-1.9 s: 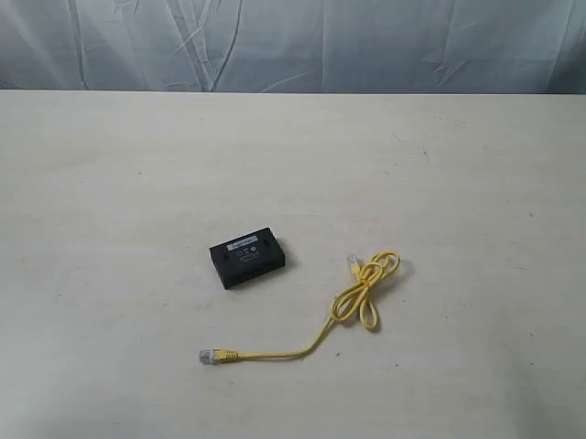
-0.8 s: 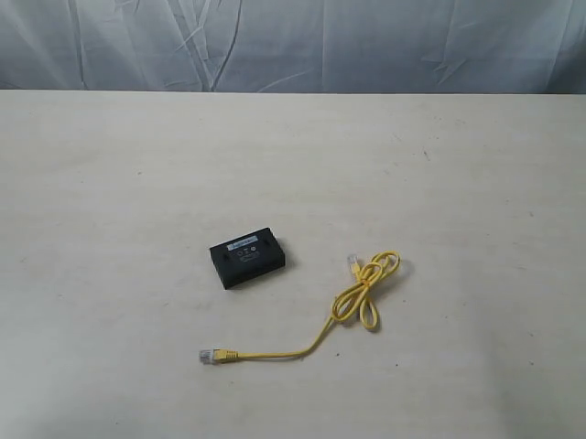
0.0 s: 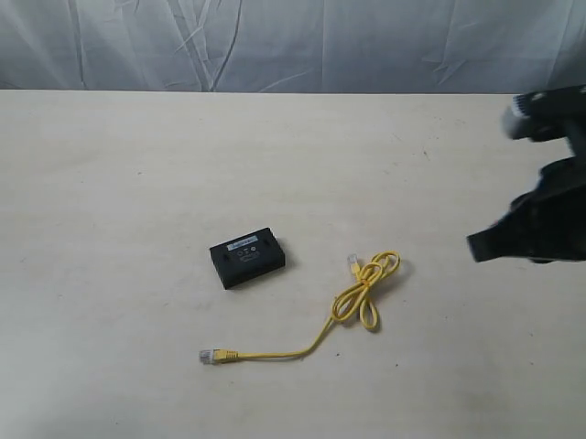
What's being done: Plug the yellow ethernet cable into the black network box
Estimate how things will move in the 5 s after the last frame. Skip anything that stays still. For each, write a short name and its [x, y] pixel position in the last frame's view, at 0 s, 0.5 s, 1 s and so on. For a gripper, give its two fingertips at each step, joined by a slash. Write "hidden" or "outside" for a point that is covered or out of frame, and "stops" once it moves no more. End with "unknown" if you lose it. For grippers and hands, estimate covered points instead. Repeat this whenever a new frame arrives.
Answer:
yellow ethernet cable: [331, 311] [331, 311] [331, 311] [331, 311] [334, 309] [376, 295] [382, 295] [382, 298] [389, 292] [398, 292] [398, 302]
robot's left gripper: outside outside outside outside outside outside outside outside outside [159, 151]/[159, 151] [250, 208]/[250, 208]
robot's right gripper: [488, 240]/[488, 240] [313, 318]/[313, 318] [250, 373]/[252, 344] [249, 361]/[250, 334] [258, 358]/[258, 355] [284, 300]/[286, 297] [290, 287]/[292, 285] [291, 289]/[293, 287] [296, 284]/[298, 281] [312, 277]/[314, 275] [304, 302]/[306, 300]

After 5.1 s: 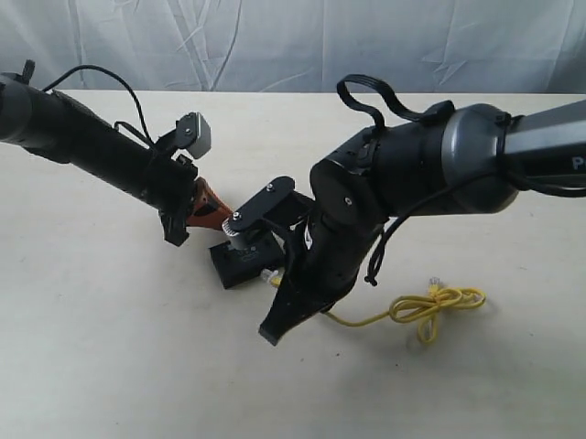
yellow ethernet cable: [397, 305] [394, 304] [398, 296] [401, 289] [397, 288] [398, 287] [397, 289] [394, 288] [392, 289] [391, 293] [390, 297]
robot's left gripper: [252, 216]/[252, 216] [253, 230]/[253, 230] [252, 236]/[252, 236] [247, 233]/[248, 234] [254, 239]/[254, 239] stops
robot's right gripper: [305, 302]/[307, 299] [300, 303]/[302, 300] [310, 292]/[311, 290] [312, 289]/[313, 287] [310, 292]/[311, 289] [311, 293]/[312, 290] [309, 297]/[310, 295] [307, 294]/[308, 292] [306, 295]/[308, 293] stops

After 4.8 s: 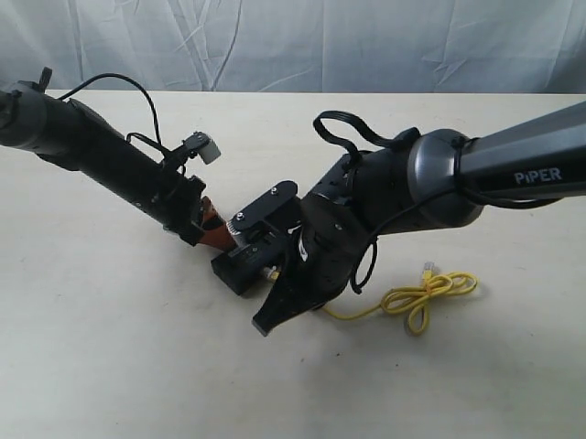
robot's left gripper: [256, 239]/[257, 239] [257, 239]/[257, 239] [256, 237]/[256, 237] [235, 213]/[236, 214] [44, 153]/[44, 153] outside stops
robot's right gripper: [301, 294]/[303, 292] [301, 294]/[302, 292] [298, 285]/[300, 283] [289, 263]/[310, 247] [521, 169]/[522, 169] outside outside outside outside outside outside

